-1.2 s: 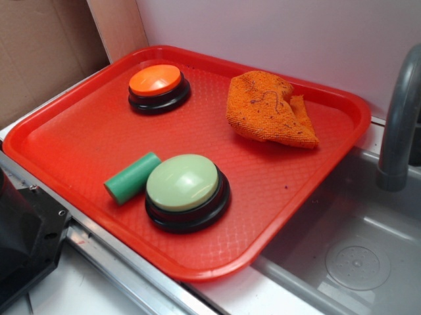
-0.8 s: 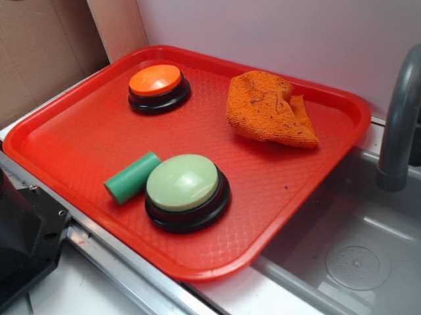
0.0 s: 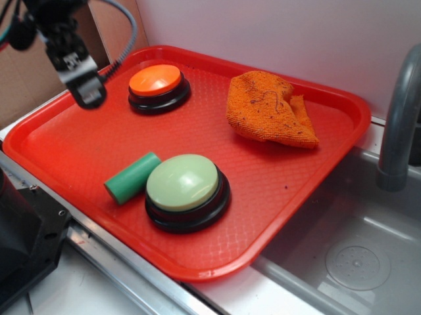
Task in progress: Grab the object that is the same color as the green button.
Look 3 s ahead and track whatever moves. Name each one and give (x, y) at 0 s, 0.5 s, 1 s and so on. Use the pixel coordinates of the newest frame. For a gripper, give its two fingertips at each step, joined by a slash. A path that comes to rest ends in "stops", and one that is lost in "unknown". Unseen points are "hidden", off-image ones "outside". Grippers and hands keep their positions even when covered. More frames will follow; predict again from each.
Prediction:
green cylinder: (134, 178) (134, 178) (134, 178) (134, 178) (128, 162) (121, 141) (114, 121)
robot's right gripper: (81, 67)/(98, 98) (132, 114)/(149, 149) (132, 139)/(145, 174) (144, 159)/(150, 195) (140, 169)/(147, 203) (143, 172)/(150, 196) (121, 124)/(138, 143)

